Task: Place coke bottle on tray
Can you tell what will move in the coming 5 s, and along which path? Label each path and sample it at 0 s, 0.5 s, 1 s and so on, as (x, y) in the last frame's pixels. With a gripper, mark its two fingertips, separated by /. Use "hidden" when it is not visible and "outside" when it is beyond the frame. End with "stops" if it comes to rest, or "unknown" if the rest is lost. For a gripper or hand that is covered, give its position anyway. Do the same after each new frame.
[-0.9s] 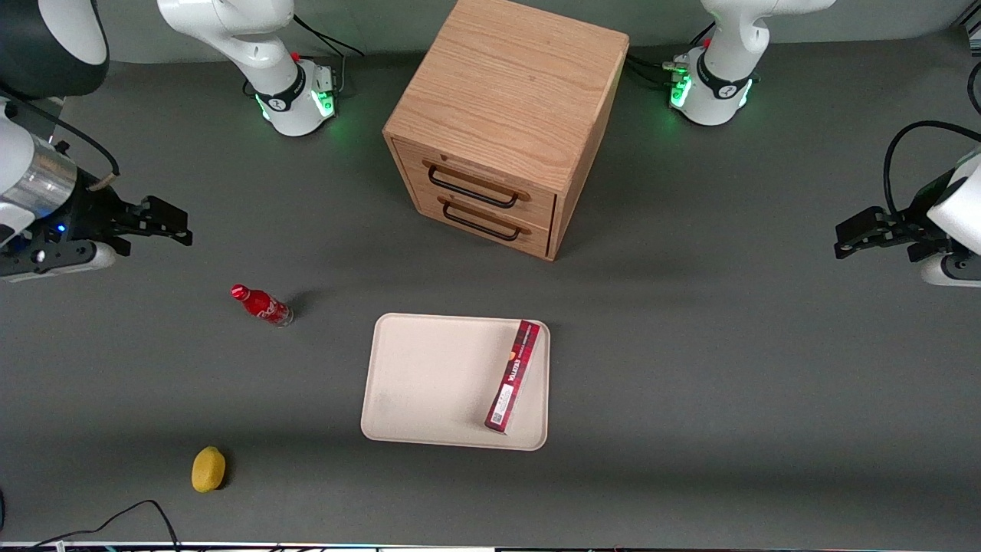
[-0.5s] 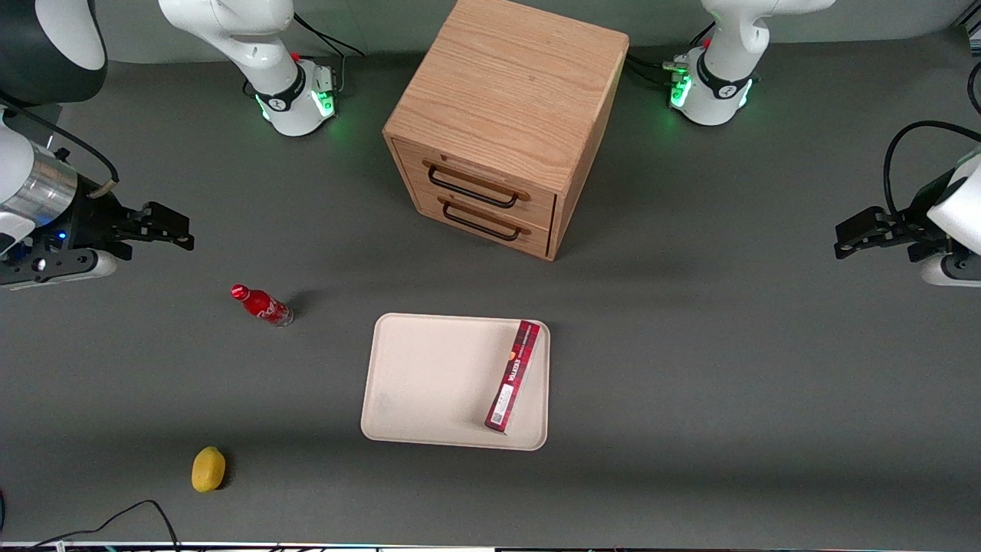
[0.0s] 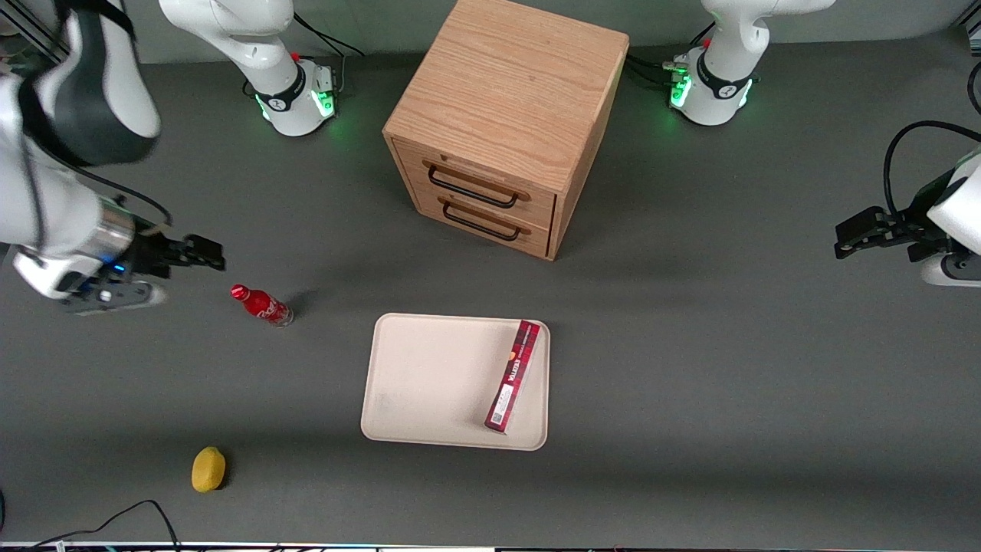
red coke bottle: (264, 307) (264, 307) (263, 307) (252, 303) (231, 292) (237, 300) (307, 346) (376, 391) (379, 396) stops
gripper: (168, 271)/(219, 264) (227, 299)/(271, 290) (219, 300)/(259, 291) (235, 296)/(249, 293) (191, 277)/(208, 274) (133, 246)/(154, 241) (296, 346)/(314, 343) (354, 388)/(370, 387) (344, 394)/(377, 392) (267, 350)/(318, 344) (131, 215)/(188, 206)

